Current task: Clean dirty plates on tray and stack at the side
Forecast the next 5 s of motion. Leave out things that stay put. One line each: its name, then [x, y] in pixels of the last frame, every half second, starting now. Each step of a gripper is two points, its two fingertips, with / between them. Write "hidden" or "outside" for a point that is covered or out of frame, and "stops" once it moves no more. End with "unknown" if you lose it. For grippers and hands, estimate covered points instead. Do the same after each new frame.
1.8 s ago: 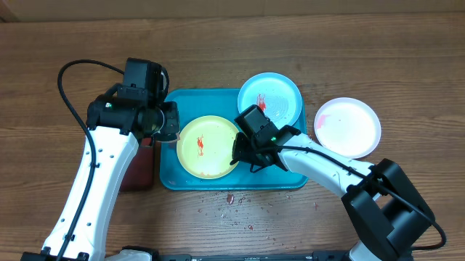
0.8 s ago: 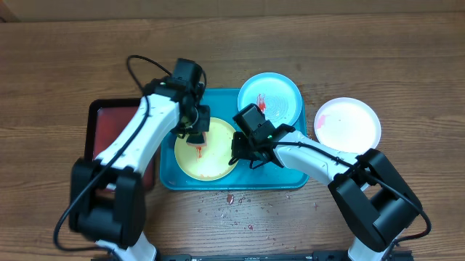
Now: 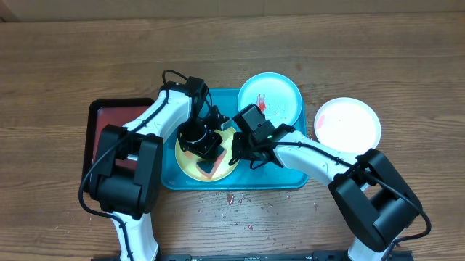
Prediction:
yellow plate: [207, 149] [205, 145] [209, 146] [211, 142] [213, 139] [215, 132] [221, 116] [220, 117] [222, 121] [276, 101] [324, 108]
pink and green sponge: [211, 165] [184, 150] [209, 151] [195, 130] [182, 109] [171, 92] [171, 93] [171, 93] [164, 93] [150, 98] [153, 104]
robot's left gripper: [214, 158]/[214, 159] [177, 140]/[178, 140] [215, 141]/[215, 141] [193, 98]/[193, 98] [171, 77]/[171, 77] [172, 83]/[172, 83] [172, 83]/[172, 83] [172, 83]/[172, 83] [170, 83]/[170, 83] [148, 85]/[149, 85] [154, 90]/[154, 90]
robot's right gripper: [242, 149]/[242, 149] [240, 148]/[240, 148] [242, 147]/[242, 147] [242, 148]/[242, 148] [243, 141]/[243, 141] [250, 134]/[250, 134] [251, 125]/[251, 125] [251, 124]/[251, 124] [245, 140]/[245, 140] [314, 110]/[314, 110] [381, 132]/[381, 132]

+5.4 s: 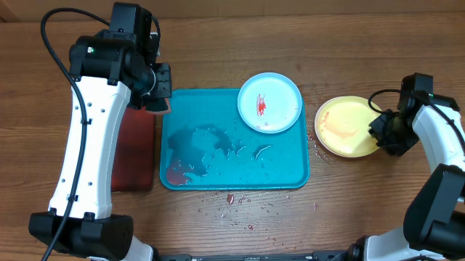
light blue plate: [270, 103] [270, 103] [270, 103] [261, 117] [245, 140] [241, 145] [238, 142] [235, 138] [232, 134] stops
pink and green sponge: [158, 106] [160, 105] [162, 105] [163, 104] [163, 104] [163, 103] [171, 109] [191, 126] [212, 142] [221, 138] [218, 137]
robot's left gripper: [158, 92]/[158, 92] [160, 90]/[160, 90] [163, 90]/[164, 90] [163, 90]/[164, 90] [163, 90]/[164, 90] [163, 89]/[164, 89] [164, 88]/[164, 88] [197, 109]/[197, 109] [217, 131]/[217, 131] [226, 129]/[226, 129] [235, 129]/[235, 129]
robot's right gripper: [373, 136]/[387, 149] [329, 112]/[347, 124] [292, 113]/[303, 118] [290, 128]/[294, 129] [268, 158]/[276, 159] [262, 132]/[276, 129] [267, 133]/[267, 133] [264, 138]/[264, 138] stops

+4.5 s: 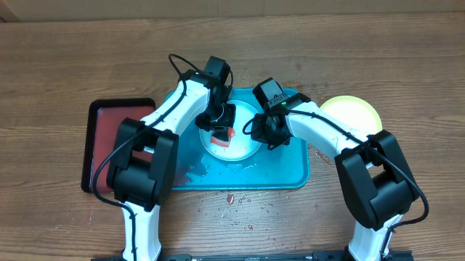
pink and green sponge: [222, 138] [218, 137] [213, 137] [220, 139] [228, 141] [236, 143] [212, 134] [231, 140] [231, 144] [227, 146] [230, 142]
robot's left gripper: [227, 129]/[227, 129] [232, 129]/[232, 129] [214, 127]/[214, 127] [230, 133]/[230, 133] [210, 132]/[210, 132] [242, 136]/[242, 136] [204, 123]/[204, 123] [238, 132]/[239, 132] [206, 127]/[206, 127] [222, 138]/[222, 138] [241, 128]/[241, 129]

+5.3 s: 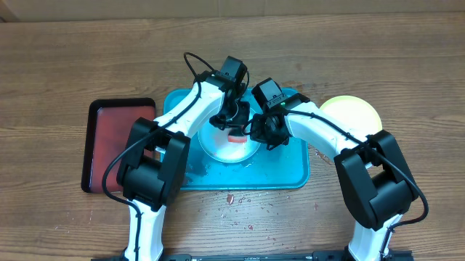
light blue plate: [229, 132] [229, 132] [239, 135] [237, 120] [246, 101] [242, 103] [245, 103] [257, 96] [269, 90] [289, 93] [322, 111]
pink and green sponge: [237, 136] [204, 116] [167, 104] [130, 102] [114, 127] [124, 139] [129, 147] [130, 149] [130, 152] stops
robot's left gripper: [236, 123]/[236, 123] [202, 105]/[203, 105] [168, 92]/[168, 92] [128, 89]/[128, 89] [111, 115]/[111, 115] [122, 130]/[123, 130] [128, 143]/[129, 143] [116, 152]/[135, 144] [109, 127]/[129, 118] [148, 105]/[172, 101] [168, 103]/[192, 102]
robot's right gripper: [263, 139]/[263, 139] [263, 139]/[263, 139] [273, 136]/[273, 136] [271, 125]/[271, 125] [274, 110]/[274, 110] [270, 111]/[270, 111] [268, 114]/[268, 114] [266, 116]/[266, 116] [268, 120]/[268, 120] [363, 109]/[363, 109] [386, 143]/[386, 143]

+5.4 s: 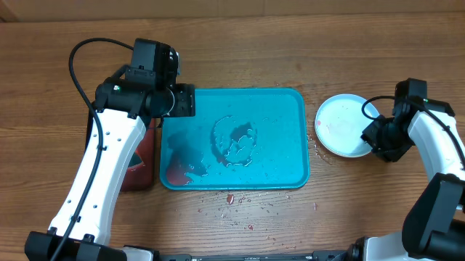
robot's left gripper: [167, 103]/[193, 101] [161, 102]/[199, 100] [161, 102]/[199, 100] [161, 102]/[199, 100] [161, 102]/[199, 100] [161, 102]/[199, 100] [161, 102]/[199, 100] [159, 94]/[198, 93] [134, 134]/[173, 133] [119, 151]/[157, 146] [123, 155]/[162, 152]
robot's right gripper: [366, 144]/[378, 154] [359, 131]/[390, 151] [349, 128]/[379, 152] [322, 132]/[359, 115] [311, 154]/[348, 138] [318, 154]/[356, 144] stops

